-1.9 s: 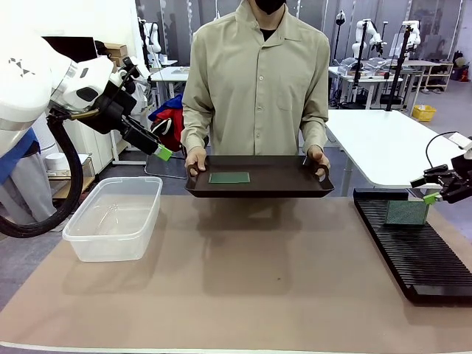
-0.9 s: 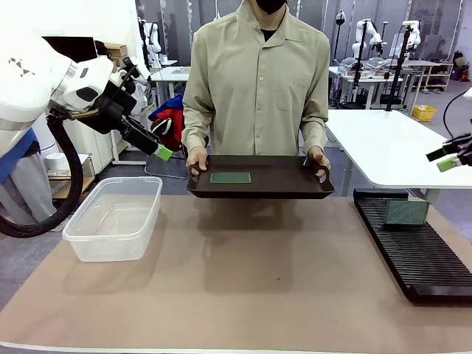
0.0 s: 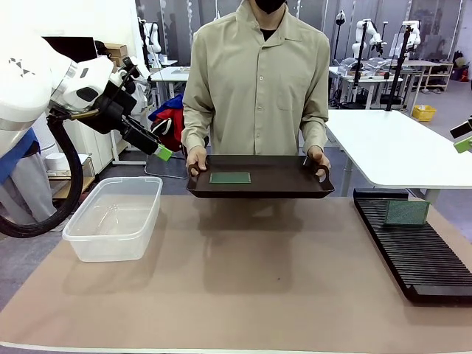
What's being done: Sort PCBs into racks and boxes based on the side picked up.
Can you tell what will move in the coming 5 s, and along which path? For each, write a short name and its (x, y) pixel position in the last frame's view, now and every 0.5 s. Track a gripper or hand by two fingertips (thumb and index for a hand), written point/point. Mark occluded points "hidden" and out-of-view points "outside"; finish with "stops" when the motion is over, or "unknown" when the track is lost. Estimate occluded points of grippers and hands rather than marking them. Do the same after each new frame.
green circuit board: (230, 178) (230, 178) (231, 178) (232, 178) (233, 177) (237, 175) (238, 170) (296, 133) (341, 133) (341, 127) (340, 132)
dark brown tray: (260, 177) (260, 178) (260, 178) (261, 178) (263, 177) (265, 176) (261, 181) (243, 183) (222, 184) stops
hand on the left: (204, 170)/(195, 175) (204, 170)/(195, 175) (204, 170)/(195, 176) (205, 170)/(196, 176) (207, 169)/(198, 175) (210, 168)/(201, 174) (207, 170)/(199, 175) (194, 169)/(186, 174) (176, 170)/(167, 175) (173, 176)/(163, 181) (173, 172)/(164, 176)
hand on the right: (316, 160)/(319, 176) (315, 160)/(319, 176) (316, 161)/(319, 176) (316, 161)/(320, 176) (309, 159)/(314, 172) (272, 152)/(279, 158) (254, 153)/(253, 160) (296, 125)/(288, 134) (333, 126)/(344, 128) (331, 122)/(340, 122) (330, 125)/(340, 125)
robot's right gripper: (453, 135)/(457, 147) (455, 133)/(458, 146) (469, 116)/(471, 130) outside/(471, 120) stops

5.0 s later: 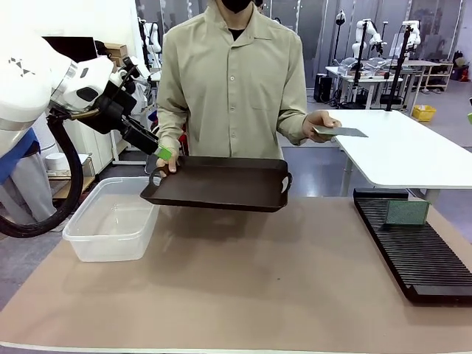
green circuit board: (340, 132) (355, 139) (358, 143) (360, 142) (360, 141) (363, 141) (365, 142) (367, 142) (368, 142) (370, 140) (372, 140)
dark brown tray: (219, 184) (241, 184) (243, 184) stops
hand on the left: (173, 172)/(164, 176) (190, 173)/(181, 177) (192, 173)/(184, 178) stops
hand on the right: (330, 125)/(340, 125) (344, 132)/(353, 131) (348, 136)/(358, 134) (349, 135)/(359, 133) (349, 134)/(360, 133) (352, 135)/(362, 133) (354, 136)/(363, 134) (356, 136)/(364, 135) (358, 136)/(364, 135) stops
robot's right gripper: outside/(471, 117) outside/(471, 117) (452, 119)/(451, 122) (433, 136)/(431, 121) (413, 146)/(415, 120) (411, 147)/(413, 121) (407, 151)/(410, 122) (388, 155)/(392, 122) (377, 146)/(378, 137) (379, 141)/(379, 140) (380, 140)/(380, 139)

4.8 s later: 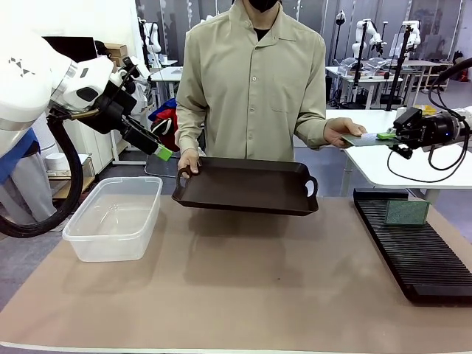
hand on the right: (359, 134)/(366, 133) (360, 135)/(366, 133) (360, 135)/(367, 133) (361, 135)/(367, 133) (361, 135)/(367, 133) (360, 135)/(367, 133) (360, 134)/(367, 133) (360, 134)/(367, 133) (359, 134)/(366, 133) (358, 134)/(365, 133) (352, 127)/(363, 144)

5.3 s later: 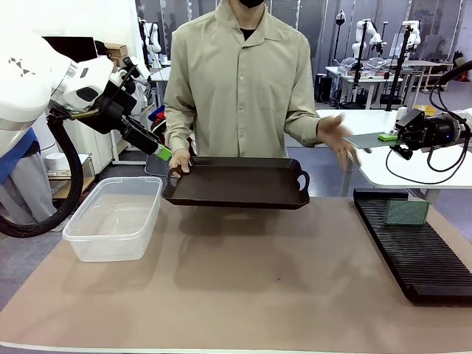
green circuit board: (372, 140) (372, 140) (372, 140) (389, 143) (409, 149) (425, 158) (431, 166) (428, 169) (431, 186) (435, 201) (435, 204)
dark brown tray: (237, 183) (243, 179) (248, 176) (255, 175) stops
hand on the left: (186, 173)/(177, 176) (190, 169)/(181, 173) (194, 166)/(184, 170) (201, 165)/(192, 170) (203, 165)/(194, 169) stops
hand on the right: (343, 116)/(359, 161) (325, 139)/(335, 170) (307, 163)/(311, 178) (313, 163)/(317, 177) stops
robot's right gripper: (382, 141)/(382, 140) (382, 141)/(382, 140) (382, 141)/(382, 140) (390, 145)/(391, 145) (419, 148)/(419, 147) (438, 160)/(438, 160) (442, 163)/(442, 163) (438, 167)/(439, 167) (441, 186)/(442, 186) (445, 204)/(446, 205) (445, 203)/(446, 203)

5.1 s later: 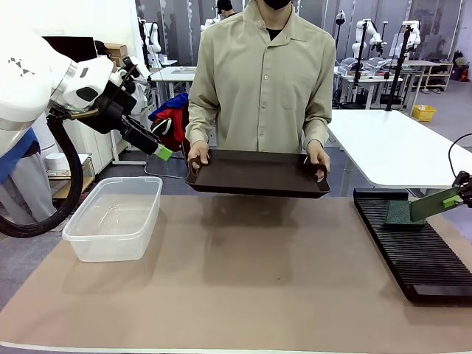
green circuit board: (435, 204) (428, 212) (420, 219) (425, 227) (423, 226) (422, 220) (421, 224) (420, 227) stops
robot's right gripper: (444, 204)/(445, 204) (434, 212)/(435, 212) (428, 221)/(428, 222) (433, 228)/(434, 228) (432, 228)/(433, 228) (432, 223)/(433, 224) (432, 226)/(433, 226) (429, 231)/(430, 231) stops

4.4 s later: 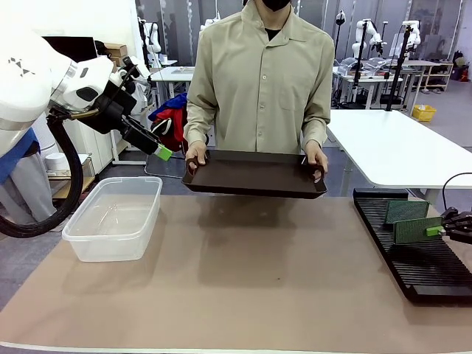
robot's right gripper: (428, 233)/(428, 233) (427, 233)/(428, 233) (427, 232)/(428, 232) (425, 228)/(425, 228) (425, 233)/(425, 233) (425, 234)/(426, 235) (426, 237)/(426, 238) (426, 239)/(428, 242) (423, 239)/(435, 253) (426, 239)/(442, 256) (438, 225)/(456, 247)

